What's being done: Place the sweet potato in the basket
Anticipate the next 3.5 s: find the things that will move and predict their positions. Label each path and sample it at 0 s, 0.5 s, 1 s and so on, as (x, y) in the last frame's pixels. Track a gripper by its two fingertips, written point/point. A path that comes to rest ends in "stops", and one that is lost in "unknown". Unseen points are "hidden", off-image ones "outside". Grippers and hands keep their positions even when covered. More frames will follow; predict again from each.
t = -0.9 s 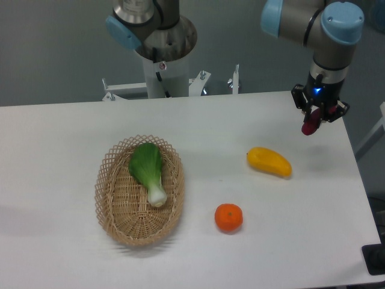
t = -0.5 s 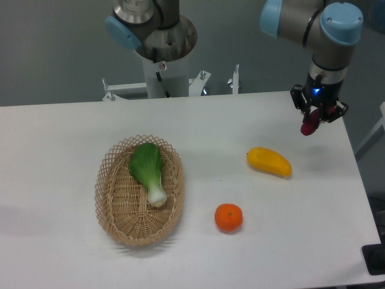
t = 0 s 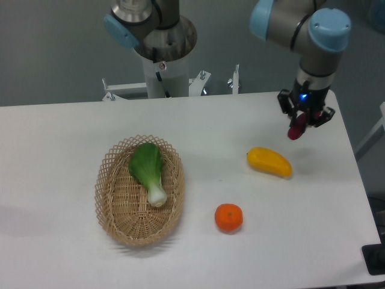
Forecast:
purple sweet potato: (303, 125) (268, 141) (215, 160) (161, 170) (132, 186) (129, 205) stops
gripper: (302, 127)/(298, 125) (266, 143)/(263, 142) (216, 163)/(213, 161) (155, 175)/(152, 173) (129, 189)/(125, 186) (132, 208)/(108, 188) (156, 205)/(129, 187) (234, 188)/(202, 174)

